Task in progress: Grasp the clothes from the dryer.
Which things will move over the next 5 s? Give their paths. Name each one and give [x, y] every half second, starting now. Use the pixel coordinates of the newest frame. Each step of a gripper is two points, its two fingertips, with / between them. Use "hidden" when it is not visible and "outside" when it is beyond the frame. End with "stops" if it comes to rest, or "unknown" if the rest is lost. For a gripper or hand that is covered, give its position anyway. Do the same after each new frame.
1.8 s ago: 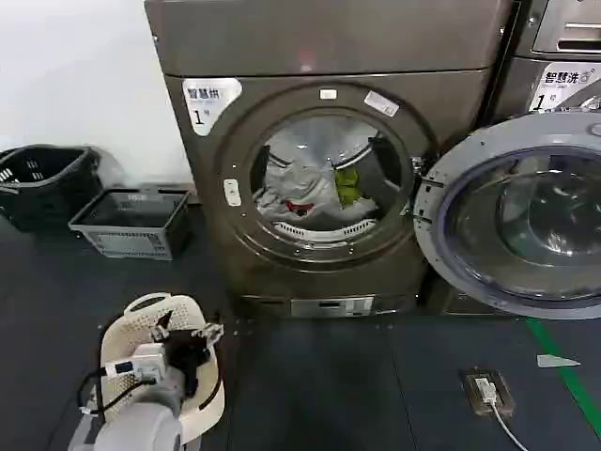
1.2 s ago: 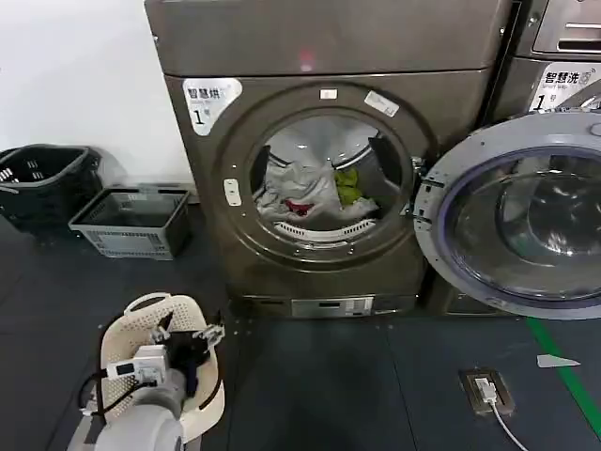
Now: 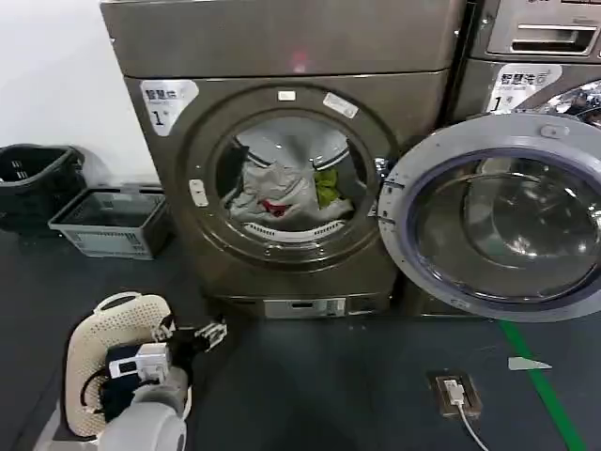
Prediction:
grey garment with red print: [285, 195] [273, 195] [256, 195] [241, 196] [238, 196] [238, 200] [237, 206] [235, 213] [232, 221] [229, 229] [225, 238]

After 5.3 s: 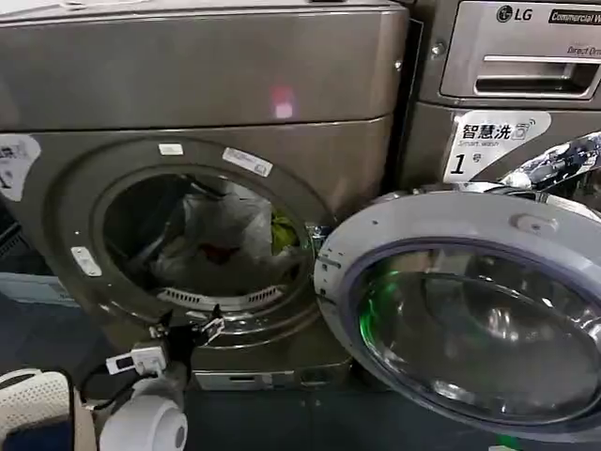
grey garment with red print: [223, 243] [219, 253] [213, 265] [207, 280] [209, 286] [211, 287] [212, 288] [213, 289] [214, 290] stops
robot's left gripper: [178, 308]/[215, 305] [177, 307]/[215, 304] [174, 302]/[211, 300] [173, 275]/[208, 273] [189, 247]/[221, 248] [199, 219]/[228, 223] [221, 214]/[238, 234] [228, 241]/[232, 265] [227, 255]/[228, 280] [237, 265]/[239, 289] [231, 277]/[233, 300]

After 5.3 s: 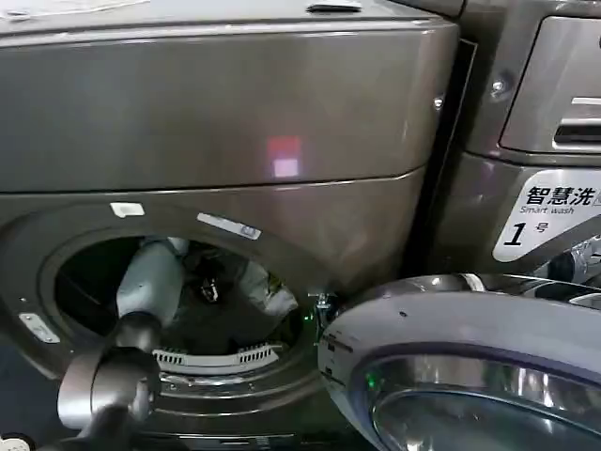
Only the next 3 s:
grey garment with red print: [215, 296] [215, 296] [216, 297] [216, 297] [209, 286] [202, 274] [194, 263]
robot's left gripper: [231, 287]/[232, 297] [232, 301]/[232, 301] [233, 300]/[233, 300] [244, 291]/[244, 291] [254, 218]/[254, 218] [235, 169]/[235, 169] [222, 155]/[222, 155]

